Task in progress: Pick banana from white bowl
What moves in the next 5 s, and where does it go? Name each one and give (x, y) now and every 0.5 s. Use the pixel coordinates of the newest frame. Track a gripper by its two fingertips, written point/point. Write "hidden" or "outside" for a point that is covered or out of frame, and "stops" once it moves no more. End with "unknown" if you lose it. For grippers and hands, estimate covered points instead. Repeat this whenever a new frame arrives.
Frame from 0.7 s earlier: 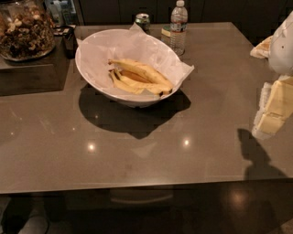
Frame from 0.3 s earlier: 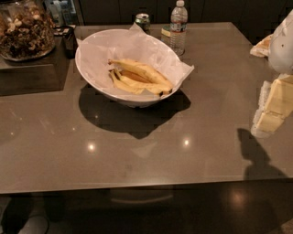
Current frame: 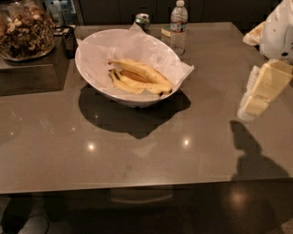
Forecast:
robot gripper: (244, 117)/(244, 41) (221, 84)/(230, 20) (207, 72)/(219, 15) (196, 69)/(210, 19) (186, 67)/(201, 22) (176, 67)/(191, 26) (167, 68)/(181, 30) (159, 67)/(172, 33) (155, 67)/(166, 32) (148, 69)/(161, 35) (139, 72)/(155, 44)

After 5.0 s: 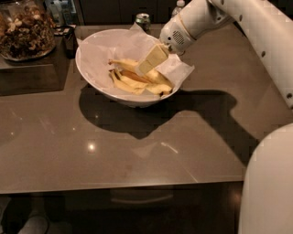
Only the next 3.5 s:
yellow banana: (144, 72) (144, 72) (144, 72) (144, 72) (144, 72) (146, 70) (150, 64) (152, 59)
robot gripper: (139, 72)/(155, 44) (136, 74)/(152, 48) (136, 77)/(150, 54) (138, 78)/(149, 59) (139, 76)/(148, 62) (142, 73)/(149, 62) (146, 66)/(152, 55) (147, 62)/(154, 49)

